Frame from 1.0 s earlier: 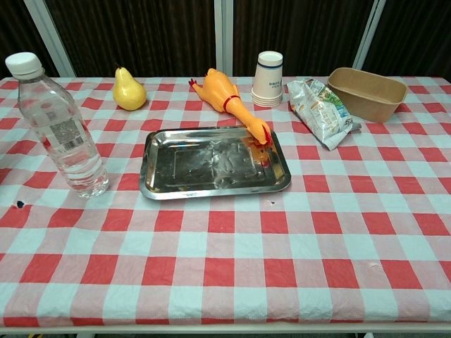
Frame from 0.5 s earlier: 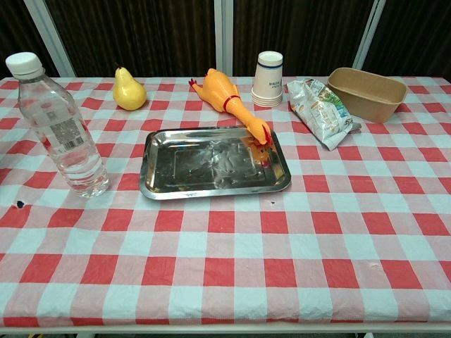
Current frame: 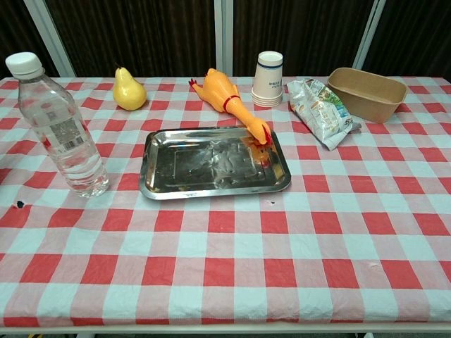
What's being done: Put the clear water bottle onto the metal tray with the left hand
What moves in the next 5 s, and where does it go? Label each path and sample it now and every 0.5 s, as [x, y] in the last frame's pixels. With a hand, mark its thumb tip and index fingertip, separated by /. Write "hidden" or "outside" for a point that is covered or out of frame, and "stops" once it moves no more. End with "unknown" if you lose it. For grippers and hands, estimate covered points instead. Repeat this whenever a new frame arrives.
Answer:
clear water bottle: [62, 131] [62, 131] [72, 127] [67, 128] [63, 130] [58, 130] [66, 46] [59, 45] [65, 76] [116, 54] [71, 27]
left robot hand: outside [44, 158]/[39, 96] [67, 150]/[56, 90] [69, 150]/[58, 98] [78, 148]/[65, 111] [78, 140]/[62, 115] [83, 54]/[65, 25] [74, 48]/[57, 22] [82, 80]/[66, 54] [131, 53]/[116, 28] [88, 29]/[71, 6]

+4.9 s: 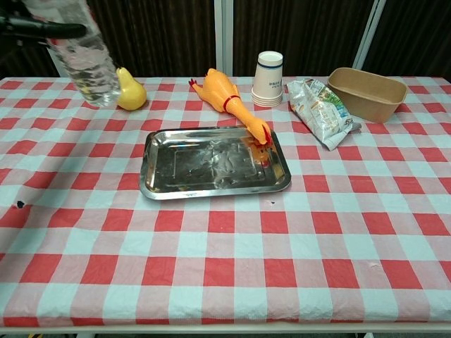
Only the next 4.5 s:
clear water bottle: [70, 29] [75, 21] [118, 68] [146, 85] [166, 98] [169, 104] [174, 109] [177, 110] stops
left robot hand: [87, 30]/[70, 7] [92, 24]/[75, 3] [134, 71]/[119, 44] [162, 91]/[146, 64] [182, 106]/[167, 79] [186, 112]/[170, 84] [181, 109]/[169, 71] [177, 68]/[171, 35] outside outside

